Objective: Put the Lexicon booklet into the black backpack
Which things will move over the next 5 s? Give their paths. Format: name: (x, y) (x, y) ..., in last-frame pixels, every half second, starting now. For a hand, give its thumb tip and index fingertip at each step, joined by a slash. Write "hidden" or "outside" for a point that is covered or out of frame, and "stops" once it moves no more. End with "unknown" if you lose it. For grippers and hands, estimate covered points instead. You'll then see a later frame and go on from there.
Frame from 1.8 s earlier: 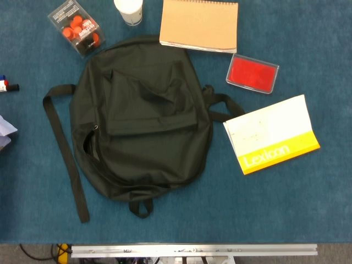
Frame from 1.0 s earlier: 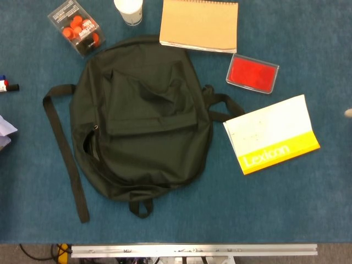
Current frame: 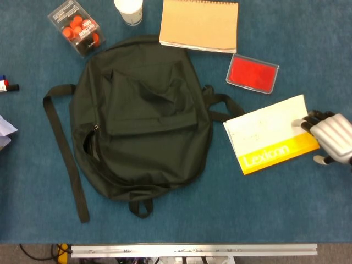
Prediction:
white and yellow Lexicon booklet: (272, 135) (271, 135) (271, 135) (262, 124) (255, 114) (254, 109) (252, 108) (251, 108) (251, 108) (254, 106) (266, 103)
right robot hand: (314, 158)/(292, 123) (311, 153)/(289, 120) (310, 151)/(288, 119) (299, 138)/(283, 116) (293, 123)/(284, 112) (291, 114)/(287, 108) (289, 112)/(285, 105) (288, 112)/(284, 106) (288, 112)/(284, 106) (293, 108)/(289, 101) (305, 96)/(300, 89)

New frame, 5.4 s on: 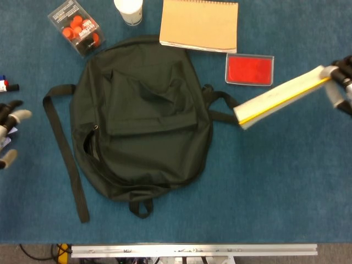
white and yellow Lexicon booklet: (283, 97) (315, 71) (330, 73) (338, 73) (343, 75) (346, 75) (349, 74) (350, 74) (342, 83) (316, 109) (281, 139)
left robot hand: (15, 151)/(30, 114) (52, 166)/(79, 137) (92, 174)/(124, 152) (105, 172)/(137, 151) (105, 172)/(137, 152) (110, 175)/(141, 153) (129, 182)/(155, 159) (144, 177)/(154, 159) (151, 149)/(149, 136) (151, 118)/(143, 104) (151, 108)/(141, 95)
right robot hand: (327, 82)/(321, 75) (351, 65)/(351, 58) outside outside outside outside outside outside outside outside (327, 122)/(321, 112)

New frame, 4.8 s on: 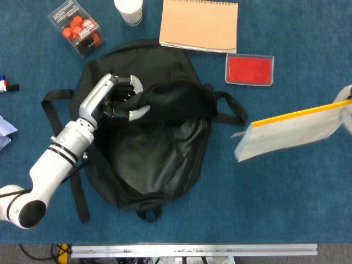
white and yellow Lexicon booklet: (294, 128) (262, 155) (227, 166) (201, 161) (178, 144) (163, 133) (156, 133) (154, 136) (161, 135) (165, 135) hidden
left robot hand: (149, 107)/(139, 94) (155, 109)/(145, 96) (159, 111)/(151, 99) (163, 116)/(154, 104) (166, 125)/(157, 113) (167, 122)/(158, 110) (164, 118)/(156, 106) (163, 117)/(157, 107) (161, 116)/(157, 106) (161, 116)/(158, 107) (166, 145)/(177, 101)
right robot hand: (342, 111)/(335, 102) (305, 138)/(299, 127) (268, 152)/(264, 141) (240, 151)/(238, 140) (215, 137)/(218, 126) (197, 127)/(203, 117) (184, 132)/(191, 120) (184, 149)/(186, 125) (199, 158)/(195, 120) (223, 166)/(216, 116) (274, 158)/(263, 96)

